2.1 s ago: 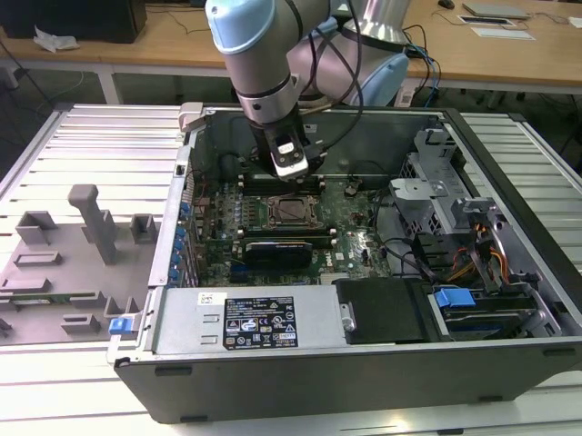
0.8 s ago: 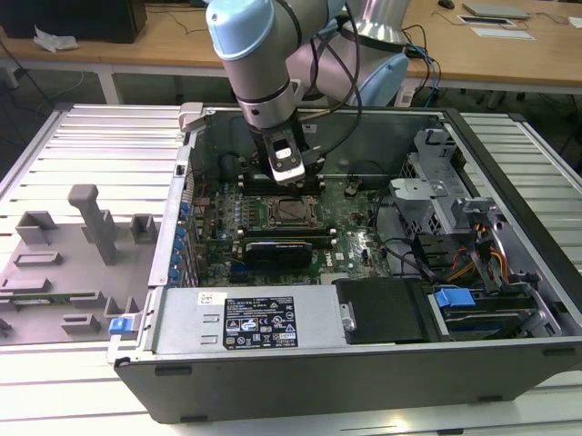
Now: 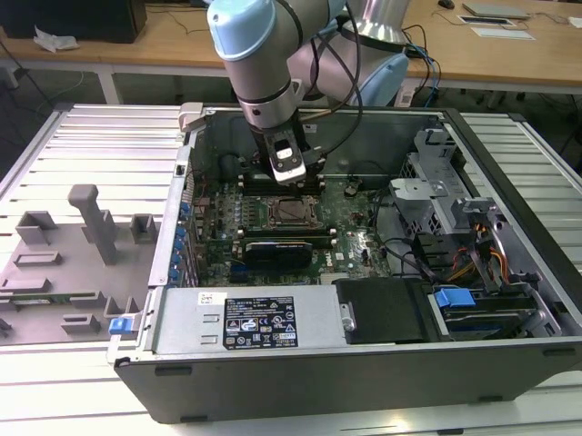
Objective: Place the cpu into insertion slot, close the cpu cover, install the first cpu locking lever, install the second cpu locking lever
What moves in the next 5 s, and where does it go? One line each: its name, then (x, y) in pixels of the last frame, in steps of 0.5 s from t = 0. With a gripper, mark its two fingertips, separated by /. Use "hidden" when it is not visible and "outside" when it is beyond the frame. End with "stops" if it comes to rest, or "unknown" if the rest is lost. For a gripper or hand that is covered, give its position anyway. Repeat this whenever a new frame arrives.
gripper: (299, 193)/(298, 193) (299, 192)/(299, 192) (299, 189)/(299, 189) (300, 184)/(299, 184) (300, 179)/(300, 179) (301, 174)/(301, 174) (298, 175)/(298, 175) (287, 178)/(286, 178) stops

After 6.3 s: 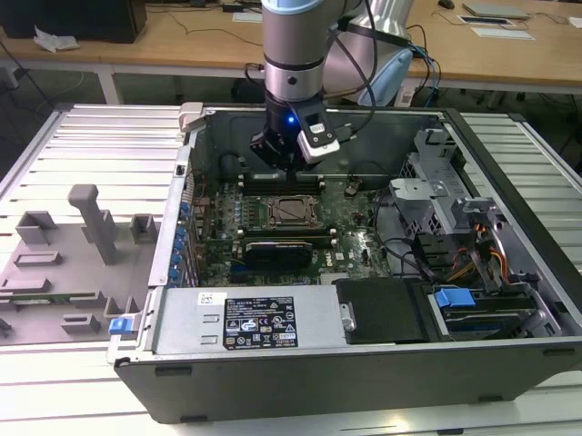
gripper: (291, 184)/(291, 184) (291, 188)/(291, 188) (290, 190)/(289, 190) (292, 190)/(291, 190) (294, 193)/(294, 193) (295, 197)/(294, 197) (295, 200)/(294, 200) (295, 199)/(295, 199) stops

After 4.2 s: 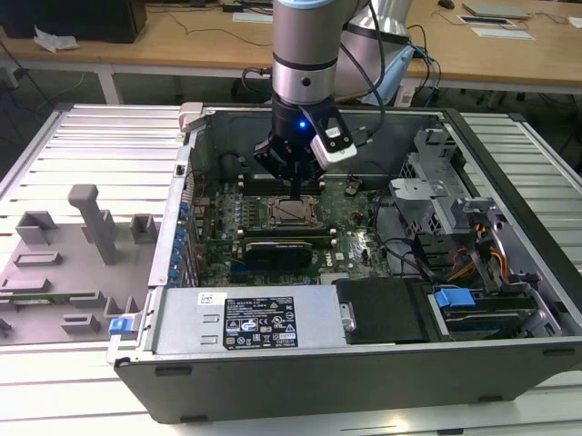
gripper: (296, 195)/(295, 195) (296, 195)/(295, 195) (296, 195)/(295, 195) (296, 196)/(295, 196) (296, 199)/(296, 199) (296, 204)/(296, 204) (295, 208)/(294, 208) (292, 212)/(292, 212) (290, 215)/(289, 215) (289, 215)/(289, 215) (285, 216)/(285, 216)

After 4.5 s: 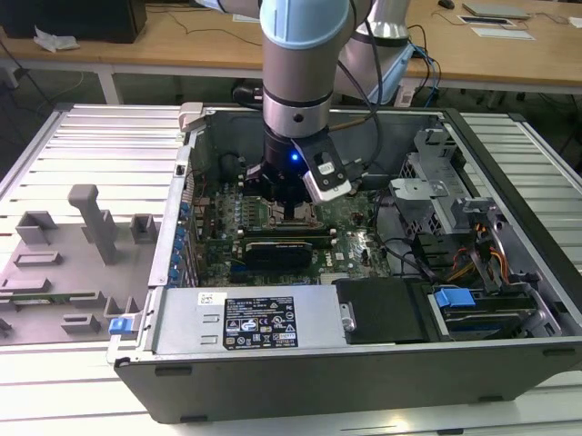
gripper: (289, 215)/(289, 215) (285, 216)/(285, 216) (283, 217)/(283, 217) (282, 218)/(281, 218) (279, 218)/(279, 218) (276, 221)/(275, 221) (273, 222)/(273, 222) (271, 225)/(270, 225) stops

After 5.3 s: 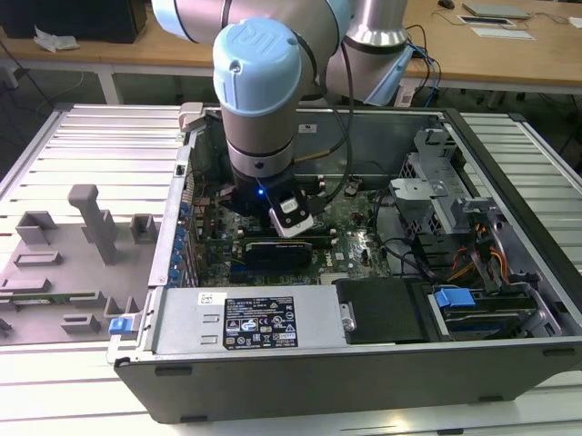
gripper: (266, 224)/(266, 224) (267, 217)/(266, 217) (271, 216)/(270, 216) (287, 218)/(287, 218) (293, 217)/(293, 217) (294, 214)/(293, 214) (293, 214)/(293, 214) (293, 209)/(293, 209) (294, 208)/(294, 208) (295, 202)/(295, 202) (295, 201)/(295, 201)

